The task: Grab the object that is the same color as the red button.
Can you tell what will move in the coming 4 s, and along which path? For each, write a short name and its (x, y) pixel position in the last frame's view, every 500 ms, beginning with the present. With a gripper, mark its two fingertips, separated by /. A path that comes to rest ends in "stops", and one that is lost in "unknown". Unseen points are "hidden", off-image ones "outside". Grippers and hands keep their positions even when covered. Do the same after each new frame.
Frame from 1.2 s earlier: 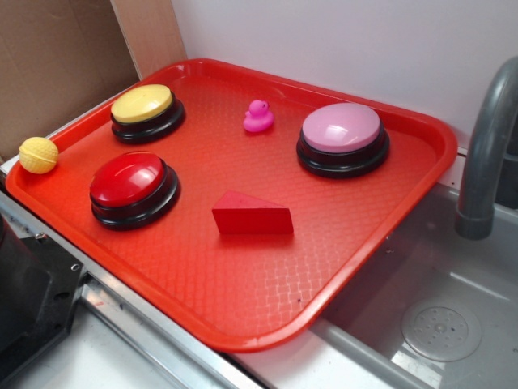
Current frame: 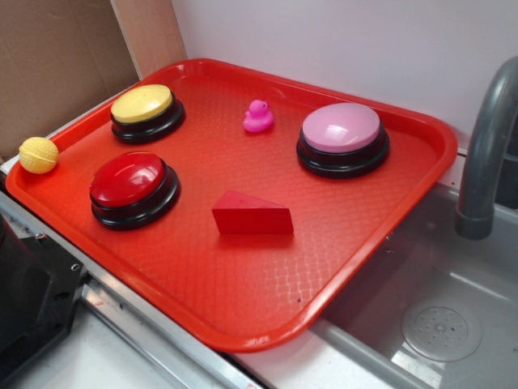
red wedge block: (252, 215) (252, 215) (252, 215) (252, 215) (252, 215) (253, 216) (245, 207) (207, 153) (139, 53)
robot's right gripper: outside (211, 50)/(228, 79) (248, 136)/(253, 173) (248, 173)/(224, 224) (232, 184)/(202, 230) (249, 191)/(224, 235) (252, 210)/(239, 243) (188, 155)/(190, 174) (88, 13)/(107, 18)

